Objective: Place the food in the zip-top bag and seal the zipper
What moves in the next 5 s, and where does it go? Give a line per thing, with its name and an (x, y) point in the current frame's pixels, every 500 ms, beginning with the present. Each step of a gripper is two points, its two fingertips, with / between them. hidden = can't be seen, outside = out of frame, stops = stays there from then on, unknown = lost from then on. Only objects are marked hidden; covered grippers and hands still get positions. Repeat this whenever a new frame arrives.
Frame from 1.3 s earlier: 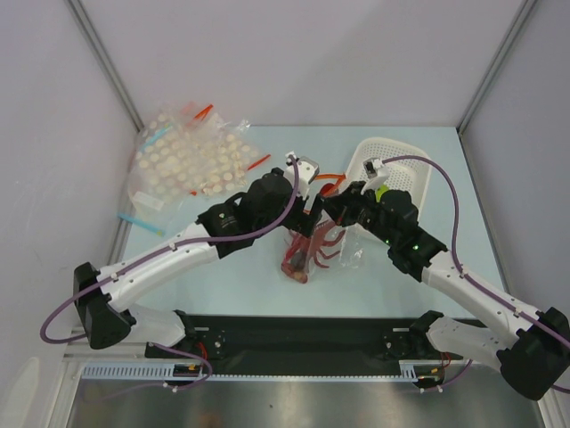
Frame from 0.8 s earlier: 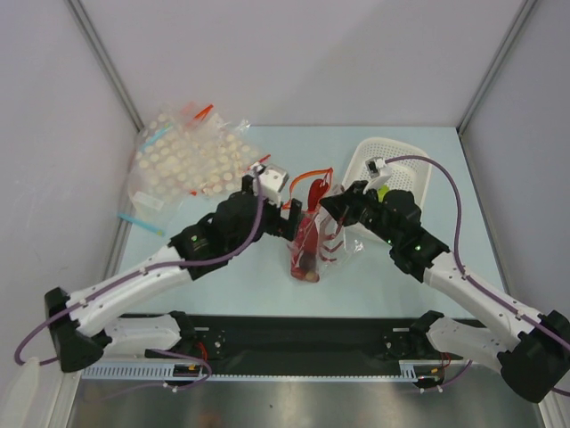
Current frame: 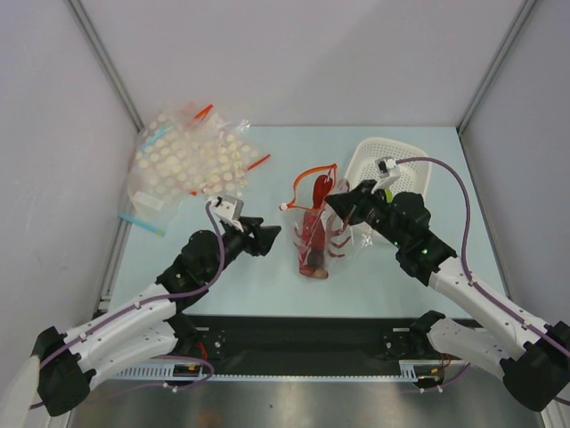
clear zip-top bag with orange zipper: (321, 224) (321, 225) (321, 224) (319, 223) (306, 234) (286, 265) (292, 278) (303, 285) (294, 278) (279, 262) (257, 253)
red toy lobster: (316, 228) (318, 230) (318, 229) (314, 228) (301, 238) (278, 263) (285, 274) (296, 279) (287, 272) (269, 258) (251, 253)
dark round toy fruit: (314, 259) (318, 262) (319, 261) (313, 259) (293, 266) (265, 284) (261, 289) (267, 293) (258, 287) (239, 270) (226, 266)
robot's left gripper: (263, 219)/(280, 226) (275, 217)/(292, 227) (279, 217)/(293, 227) (288, 219)/(288, 219) (284, 218)/(284, 218) (284, 235)/(284, 235) (293, 253)/(293, 253) (294, 257)/(294, 257) (285, 250)/(285, 250) (253, 234)/(253, 234) (210, 224)/(210, 224)
robot's right gripper: (327, 196)/(327, 196) (327, 198)/(327, 198) (326, 197)/(326, 197) (326, 197)/(326, 197) (324, 198)/(329, 197) (317, 216)/(324, 201) (307, 245)/(307, 225) (293, 258)/(292, 246) (291, 250)/(291, 247) (287, 245)/(287, 242) (287, 241)/(287, 239)

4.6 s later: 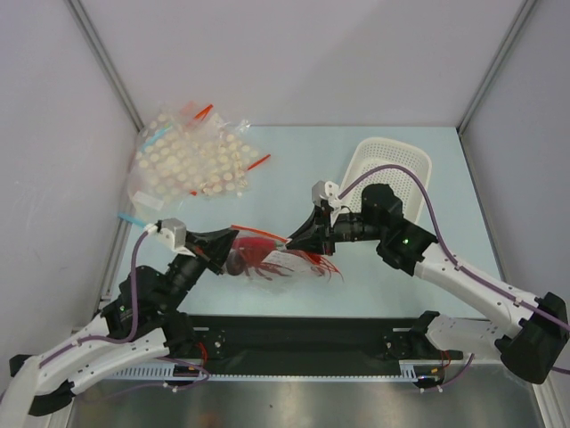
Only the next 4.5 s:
clear zip-top bag with orange zipper: (276, 258) (250, 252) (239, 253) (242, 249) (273, 235) (312, 219) (333, 222) (328, 244) stops
red toy lobster: (265, 254) (246, 253) (236, 255) (239, 251) (269, 238) (306, 226) (326, 231) (319, 247) stops
dark round toy fruit: (235, 265) (223, 267) (214, 272) (217, 270) (246, 256) (283, 238) (308, 226) hidden hidden hidden
robot's left gripper: (237, 227)/(237, 227) (202, 224)/(202, 224) (186, 230)/(186, 230) (188, 228)/(188, 228) (228, 220)/(228, 220) (277, 189)/(277, 189) (280, 187)/(311, 191) (223, 201)/(252, 201) (221, 212)/(251, 214) (229, 213)/(260, 217)
robot's right gripper: (287, 244)/(287, 241) (287, 241)/(287, 238) (286, 240)/(287, 237) (289, 236)/(289, 234) (313, 215)/(314, 213) (357, 201)/(359, 200) (368, 193)/(395, 196) (402, 179)/(429, 196) (395, 181)/(423, 195) (382, 185)/(411, 197)

